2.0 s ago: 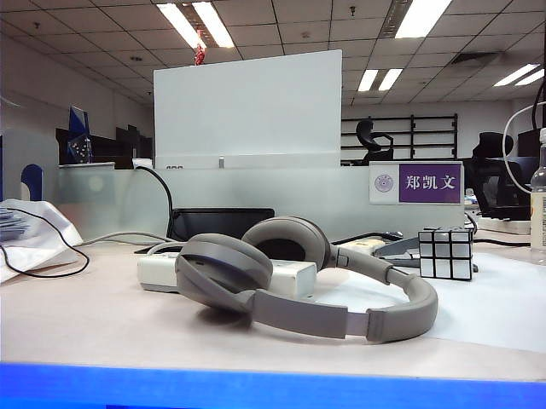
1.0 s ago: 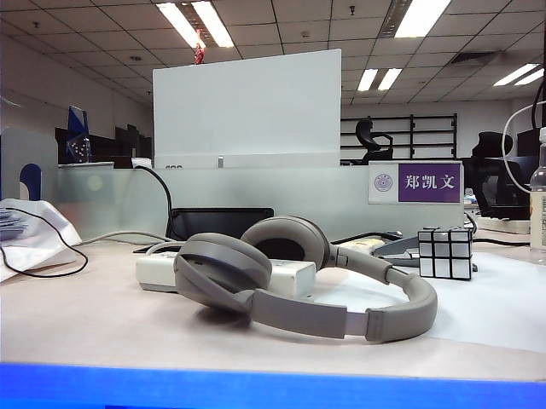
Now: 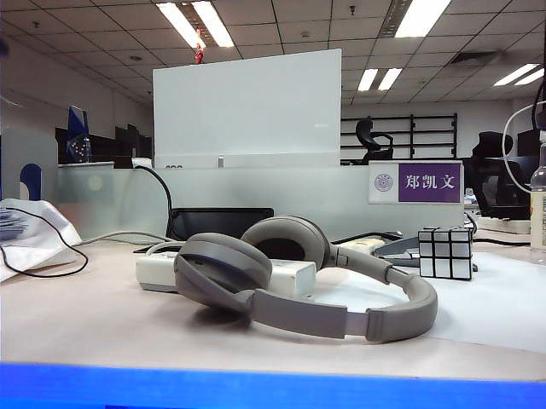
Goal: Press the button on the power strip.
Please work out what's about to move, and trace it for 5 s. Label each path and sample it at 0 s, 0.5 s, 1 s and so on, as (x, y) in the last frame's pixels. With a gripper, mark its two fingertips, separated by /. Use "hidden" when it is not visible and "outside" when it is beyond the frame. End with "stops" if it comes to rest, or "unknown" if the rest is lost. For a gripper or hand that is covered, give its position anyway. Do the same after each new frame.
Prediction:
robot's left gripper: (8, 54)/(8, 54) (89, 151)/(89, 151) (136, 199)/(136, 199) (165, 232)/(165, 232) (177, 229)/(177, 229) (185, 235)/(185, 235) (186, 244)/(186, 244) (188, 256)/(188, 256) (188, 261)/(188, 261) (179, 256)/(179, 256) (172, 259)/(172, 259)
robot's right gripper: (531, 123)/(531, 123) (497, 114)/(497, 114) (495, 105)/(495, 105) (494, 93)/(494, 93) (494, 89)/(494, 89) (494, 89)/(494, 89) (494, 89)/(494, 89) (494, 89)/(494, 89) (495, 90)/(495, 90) (495, 78)/(495, 78) (495, 76)/(495, 76)

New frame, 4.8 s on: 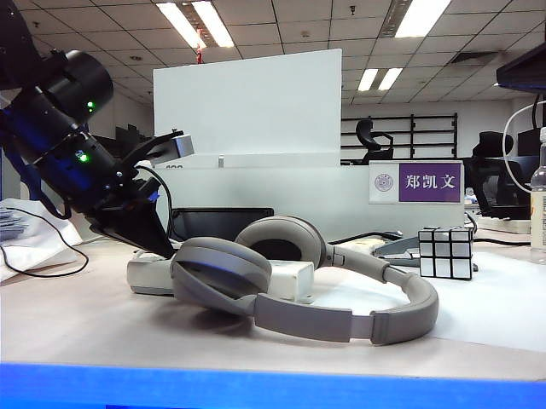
white power strip: (220, 278) (220, 278) (220, 278) (222, 278) (222, 278) (221, 278) (215, 280) (210, 280) (200, 282) (190, 284) (183, 285)
grey over-ear headphones: (300, 282) (300, 282) (300, 282) (302, 282) (302, 282) (300, 282) (294, 286) (290, 287) (284, 288) (279, 290) (276, 291)
robot's left gripper: (175, 257)/(175, 257) (170, 260)/(170, 260) (174, 258)/(174, 258) (180, 264)/(180, 264) (180, 267)/(180, 267) (176, 269)/(176, 269) (167, 272)/(167, 272) (161, 273)/(161, 273) (154, 275)/(154, 275) (128, 266)/(128, 266) (174, 197)/(174, 197)

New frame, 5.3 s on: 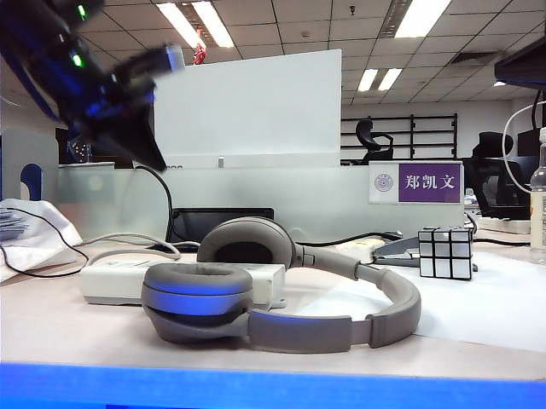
robot's left gripper: (169, 166)/(169, 166) (99, 90)/(99, 90) outside outside outside outside outside outside outside outside outside
robot's right gripper: (493, 73)/(493, 73) (499, 18)/(499, 18) (509, 23)/(509, 23) outside outside outside outside outside stops

